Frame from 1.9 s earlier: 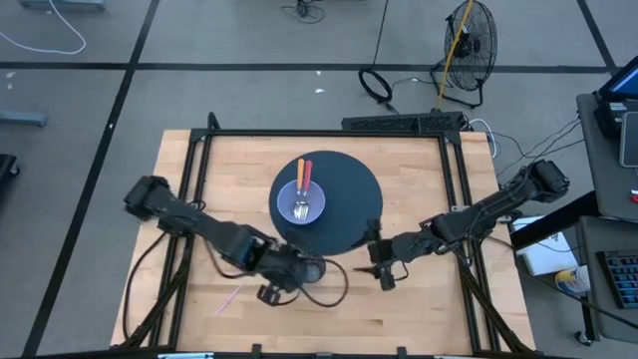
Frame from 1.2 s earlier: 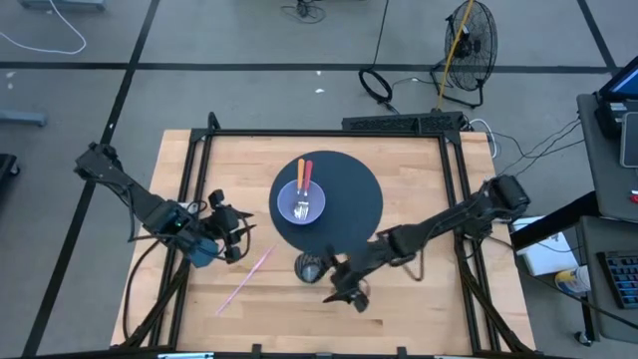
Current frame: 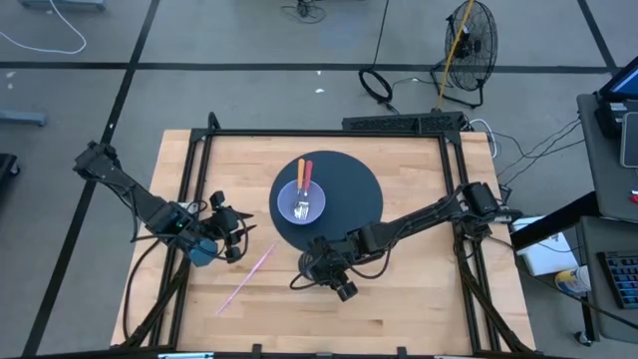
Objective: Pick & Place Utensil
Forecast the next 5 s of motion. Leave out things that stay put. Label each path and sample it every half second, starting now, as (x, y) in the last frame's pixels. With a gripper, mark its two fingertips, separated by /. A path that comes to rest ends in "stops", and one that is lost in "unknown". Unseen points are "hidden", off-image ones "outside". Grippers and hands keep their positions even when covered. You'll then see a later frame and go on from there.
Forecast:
dark translucent cup: (310, 268) (314, 263) (323, 252) (346, 217) (349, 191) stops
robot's right gripper: (319, 282)/(313, 273) (319, 278)/(318, 277) (329, 265)/(328, 264) (345, 224)/(345, 223) (348, 201)/(348, 200) (345, 201)/(345, 200) (344, 203)/(344, 202) stops

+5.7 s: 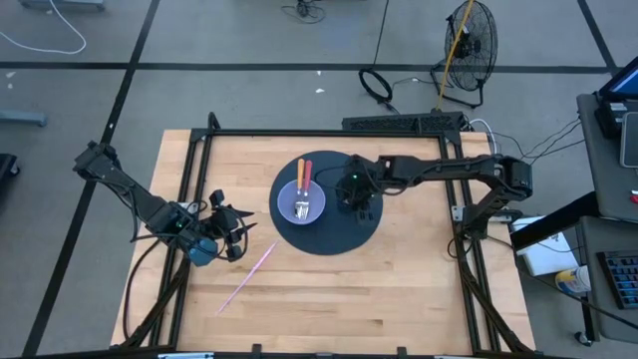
pink straw: (245, 279) (245, 279) (245, 279) (245, 279) (245, 279) (245, 279) (249, 279) (268, 279) (288, 279) (304, 279) (315, 280)
robot's left gripper: (255, 214)/(258, 223) (255, 214)/(258, 223) (255, 215)/(258, 224) (257, 236)/(261, 244) (251, 255)/(255, 262) (250, 265)/(255, 271) (247, 271)/(251, 278) (248, 276)/(248, 277) (281, 283)/(281, 283) (323, 276)/(323, 276) (332, 273)/(332, 273)
robot's right gripper: (344, 208)/(344, 199) (349, 205)/(348, 196) (372, 204)/(371, 193) (387, 230)/(384, 220) (397, 256)/(391, 246) (399, 261)/(393, 251) stops

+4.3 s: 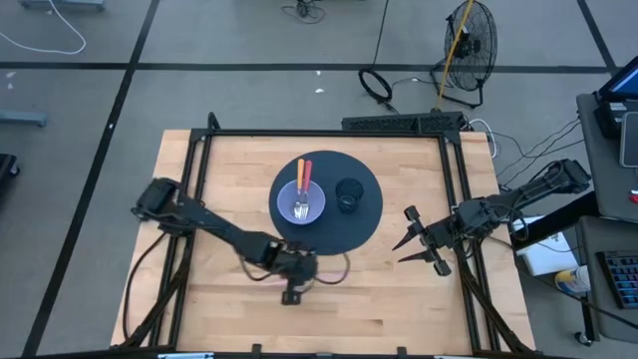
pink straw: (299, 279) (311, 280) (322, 280) (334, 280) (334, 280) (334, 280) (334, 280) (334, 280) (334, 280) (335, 280) (341, 279)
robot's left gripper: (308, 278)/(308, 278) (332, 273)/(332, 274) (332, 274)/(332, 275) (338, 273)/(336, 282) (322, 267)/(321, 278) (283, 248)/(285, 258) (268, 235)/(271, 245) stops
robot's right gripper: (399, 260)/(394, 250) (399, 261)/(393, 252) (398, 261)/(393, 252) (397, 260)/(392, 251) (372, 272)/(368, 262) (344, 282)/(340, 270) (326, 286)/(323, 273) (324, 286)/(323, 274) (335, 278)/(334, 271) (360, 274)/(360, 274) (357, 276)/(357, 276)

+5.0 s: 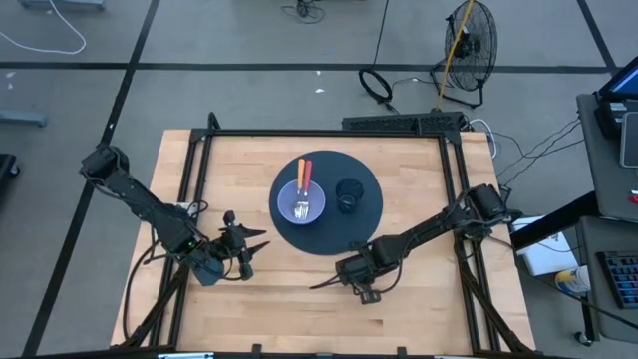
pink straw: (341, 279) (347, 265) (349, 241) (360, 214) (375, 185) (379, 178) (382, 164) (372, 165) (364, 166) (361, 167) (358, 169)
robot's right gripper: (357, 276)/(357, 276) (344, 262)/(344, 262) (340, 241)/(340, 241) (365, 201)/(365, 201) (373, 185)/(373, 185) (376, 181)/(376, 181) (380, 165)/(380, 165) (371, 162)/(371, 162) (361, 168)/(361, 168) stops

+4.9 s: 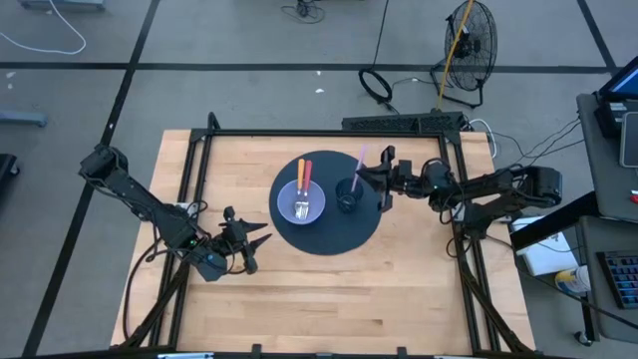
pink straw: (358, 169) (360, 169) (363, 170) (353, 170) (348, 176) (347, 179) (347, 182) (347, 182) (347, 183) (344, 184) (336, 183)
robot's right gripper: (357, 169)/(357, 169) (362, 171)/(362, 171) (362, 170)/(362, 170) (353, 168)/(353, 168) (346, 174)/(346, 174) (348, 177)/(348, 177) (347, 184)/(347, 184) (347, 185)/(347, 185) (346, 187)/(347, 183) (345, 186)/(346, 179) (342, 184)/(345, 175)

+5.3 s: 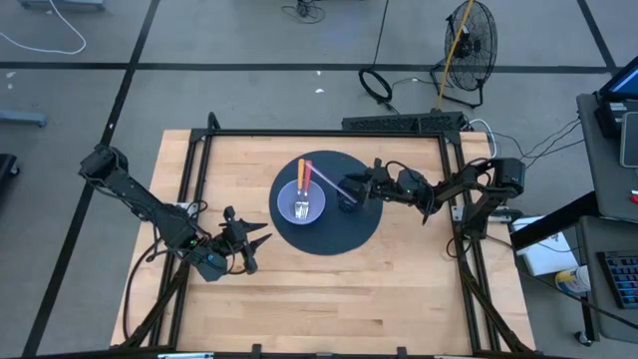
robot's left gripper: (268, 225)/(273, 234) (269, 221)/(273, 231) (268, 211)/(273, 221) (283, 195)/(285, 206) (266, 181)/(269, 190) (263, 182)/(266, 191) (257, 183)/(260, 191) (254, 182)/(257, 191) (252, 181)/(254, 190) (247, 179)/(249, 188) (241, 180)/(243, 190)
robot's right gripper: (342, 184)/(345, 175) (344, 185)/(346, 176) (358, 190)/(359, 180) (367, 204)/(367, 192) (388, 206)/(388, 195) (389, 208)/(388, 197) (393, 210)/(392, 199) (396, 221)/(394, 209) (399, 216)/(397, 204) (406, 214)/(404, 202) (407, 214)/(406, 202)

